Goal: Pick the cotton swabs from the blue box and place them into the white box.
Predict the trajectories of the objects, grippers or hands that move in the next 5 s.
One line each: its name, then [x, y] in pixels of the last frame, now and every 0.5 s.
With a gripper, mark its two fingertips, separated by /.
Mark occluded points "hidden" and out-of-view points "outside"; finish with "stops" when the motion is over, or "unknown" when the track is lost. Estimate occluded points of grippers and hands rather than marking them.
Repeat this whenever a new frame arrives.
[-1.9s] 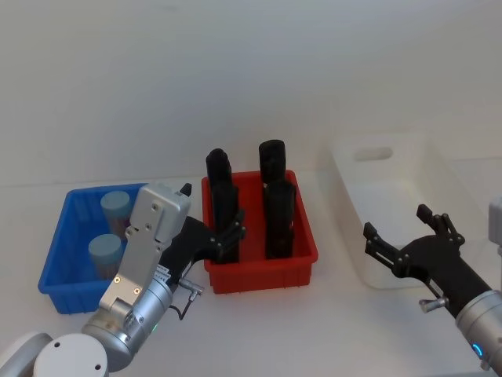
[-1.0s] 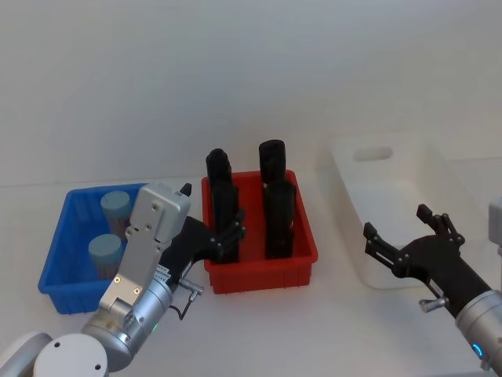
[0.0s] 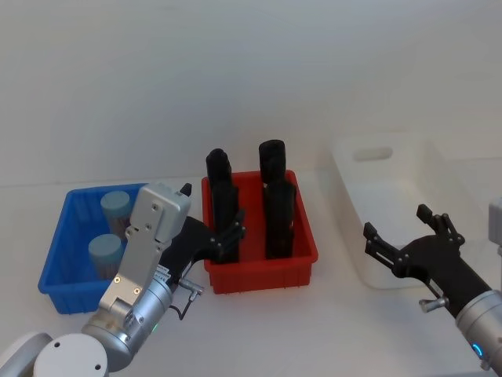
cotton swab jar with blue lid: [107, 256] [107, 256] [107, 256] hidden [107, 256] [107, 256] [107, 256] [107, 256] [109, 254] [133, 229] [157, 204]
robot's left gripper: [188, 191]/[239, 215] [179, 188]/[230, 210] [150, 189]/[200, 205] [117, 205]/[166, 213] [93, 220]/[141, 225] [80, 234]/[127, 237] [78, 243]/[125, 245] [84, 247]/[126, 249] [91, 246]/[121, 248] [101, 217]/[132, 222] [130, 183]/[160, 191]

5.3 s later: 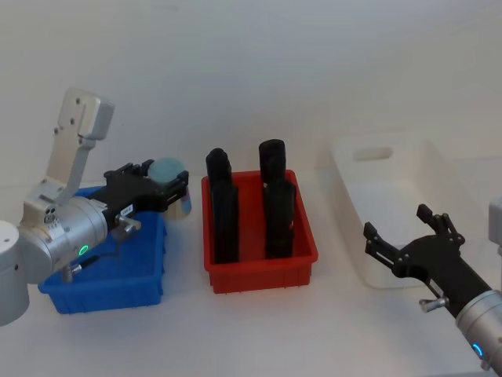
cotton swab jar with blue lid: [171, 188] [200, 178] [212, 176] [216, 174] [217, 174] [217, 174] [217, 174] [217, 174] [220, 172] [226, 168] [233, 164]
robot's left gripper: [151, 169]/[181, 179] [184, 154]/[213, 168] [195, 151]/[224, 165] [199, 149]/[227, 164] [200, 149]/[228, 164] [200, 149]/[228, 164] [200, 149]/[228, 164] [200, 149]/[228, 164] [200, 149]/[228, 164] [194, 146]/[234, 167] [192, 146]/[235, 168]
robot's right gripper: [367, 228]/[418, 209] [367, 228]/[418, 209] [356, 231]/[406, 209] [306, 239]/[351, 205] [267, 232]/[309, 193] [239, 222]/[279, 182] [212, 211]/[251, 172] [195, 204]/[234, 167] [195, 194]/[220, 172] [192, 191]/[217, 170] [206, 182]/[232, 163]

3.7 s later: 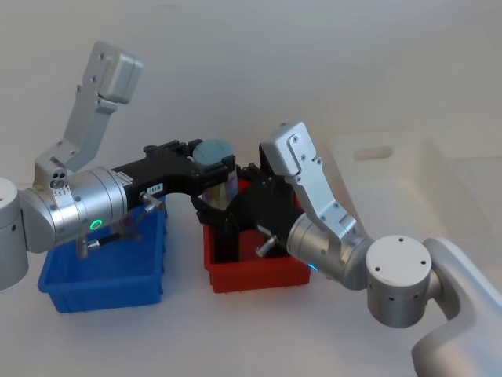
cotton swab jar with blue lid: [217, 174] [223, 170] [229, 166] [246, 161] [311, 153] [388, 160] [422, 174] [415, 184] [400, 222] [384, 241] [378, 238]
robot's right gripper: [194, 201]/[228, 169] [193, 193]/[218, 171] [195, 188]/[221, 168] [222, 176]/[249, 158] [288, 162]/[318, 148] [371, 164]/[403, 156] [403, 187]/[433, 181] [391, 198]/[420, 190] [382, 200]/[412, 192] [372, 199]/[416, 186] [376, 186]/[422, 173]

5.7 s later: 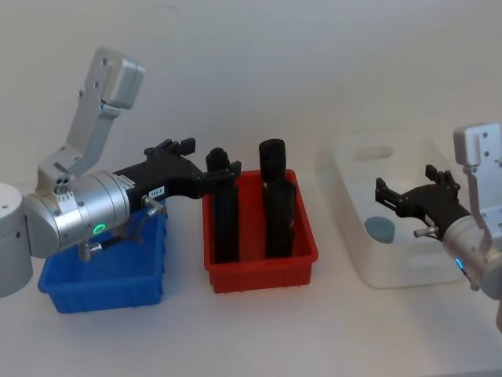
robot's left gripper: [192, 148]/[235, 170] [189, 162]/[235, 186] [188, 177]/[236, 201] [188, 190]/[239, 214] stops
robot's right gripper: [379, 183]/[426, 169] [377, 198]/[425, 183] [372, 216]/[421, 199] [367, 228]/[418, 209] [367, 228]/[418, 209] [366, 227]/[416, 209] [350, 222]/[398, 202] [319, 209]/[361, 186] [286, 207]/[323, 182] [271, 215]/[306, 189] [266, 218]/[299, 193]

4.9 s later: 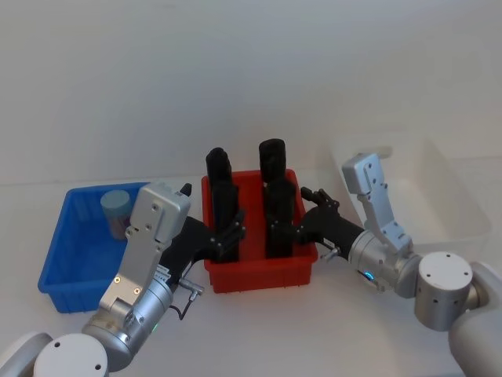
black roll of bags: [279, 219] [279, 219] [280, 211] [281, 203] [312, 186] [350, 168] [388, 150] [403, 179] [417, 209] [405, 221] [396, 222]
robot's right gripper: [267, 217]/[301, 192] [259, 221]/[289, 198] [259, 214]/[276, 200] [264, 197]/[280, 186] [279, 166]/[296, 157] [316, 140]/[336, 132] [375, 133]/[398, 128] [408, 145]/[431, 140] [419, 156]/[446, 151] [414, 162]/[465, 152] [414, 162]/[466, 152]

